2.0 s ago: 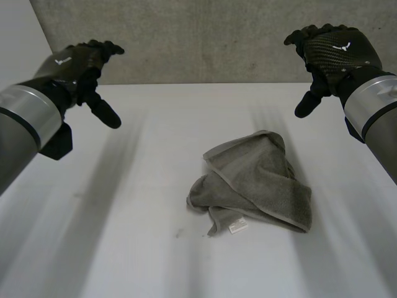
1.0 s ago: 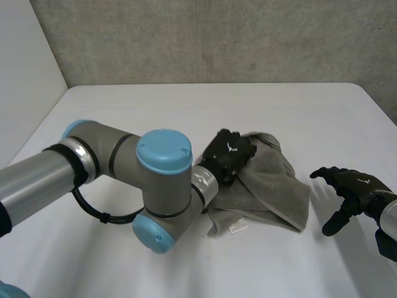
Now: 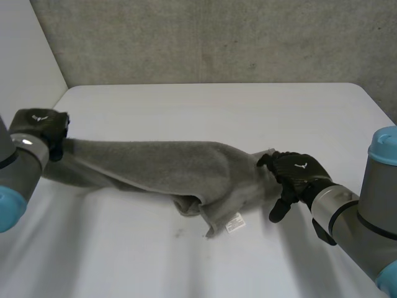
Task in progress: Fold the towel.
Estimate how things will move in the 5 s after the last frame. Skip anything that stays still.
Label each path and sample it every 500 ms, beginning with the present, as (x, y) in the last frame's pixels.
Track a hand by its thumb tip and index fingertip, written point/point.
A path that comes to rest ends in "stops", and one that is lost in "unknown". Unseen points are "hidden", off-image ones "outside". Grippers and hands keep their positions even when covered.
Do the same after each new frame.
grey towel: (171, 174) (171, 174) (171, 174) (172, 175) (173, 172) (173, 168) (173, 164) (180, 145) (197, 158) (195, 73) (205, 147)
left robot hand: (58, 155)/(65, 135) (53, 169)/(61, 149) (52, 171)/(61, 152) (54, 167)/(64, 145) (60, 161)/(71, 136) (60, 157)/(71, 132) (60, 152)/(71, 128) (47, 114)/(61, 86) (86, 117)/(97, 102) (82, 91)/(92, 71) (94, 162)/(102, 146)
right robot hand: (273, 219)/(258, 165) (222, 233)/(211, 181) (233, 202)/(225, 173) (260, 187)/(250, 150) (248, 216)/(236, 170) (266, 183)/(256, 147) (284, 150)/(277, 124) (338, 88)/(319, 65) (326, 115)/(310, 96) (324, 90)/(312, 67) (316, 185)/(298, 143)

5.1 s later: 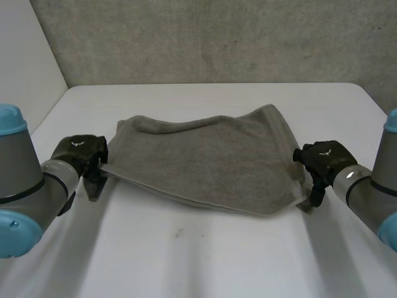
grey towel: (207, 161) (203, 160) (198, 156) (197, 145) (201, 101) (206, 79) (207, 120) (208, 161) (206, 174) (202, 168) (199, 161)
left robot hand: (96, 176)/(104, 161) (91, 156)/(100, 141) (85, 157)/(94, 143) (51, 143)/(66, 121) (44, 67)/(58, 49) (62, 40)/(71, 28) (68, 109)/(80, 93) (75, 177)/(89, 159) (86, 188)/(101, 163) (99, 160)/(113, 125) (112, 131)/(126, 88)
right robot hand: (315, 204)/(295, 158) (293, 216)/(271, 166) (306, 191)/(291, 164) (362, 110)/(347, 94) outside outside outside (365, 184)/(343, 169) (355, 174)/(334, 152) (338, 158)/(319, 125) (321, 141)/(304, 97)

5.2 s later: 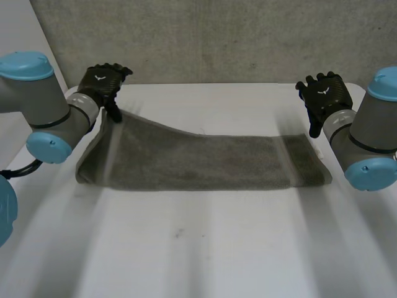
grey towel: (197, 159) (202, 161) (200, 160) (202, 162) (202, 162) (201, 162) (229, 165) (257, 169) (230, 170) (222, 171) (222, 171)
left robot hand: (118, 120)/(131, 73) (110, 141)/(126, 102) (91, 126)/(110, 85) (111, 147)/(129, 106) (69, 138)/(76, 89) (87, 160)/(95, 106) (97, 174)/(106, 117) (97, 176)/(106, 118) (109, 169)/(120, 110) (140, 148)/(152, 87) (166, 180)/(171, 131)
right robot hand: (314, 135)/(298, 86) (313, 153)/(296, 105) (312, 160)/(294, 112) (312, 165)/(294, 115) (305, 173)/(290, 125) (316, 175)/(303, 144) (352, 163)/(345, 139) (309, 151)/(302, 126) (199, 163)/(184, 133) (256, 165)/(234, 110) (286, 198)/(271, 176)

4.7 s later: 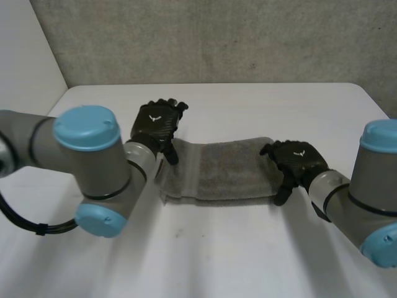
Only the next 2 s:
grey towel: (222, 171) (221, 172) (215, 175) (208, 177) (201, 180)
left robot hand: (174, 162)/(187, 107) (163, 183)/(167, 131) (160, 191)/(165, 136) (168, 200)/(171, 147) (175, 210)/(177, 159)
right robot hand: (279, 202)/(262, 153) (280, 177)/(266, 154) (265, 155)/(252, 126) (250, 175)/(235, 138) (234, 195)/(218, 150)

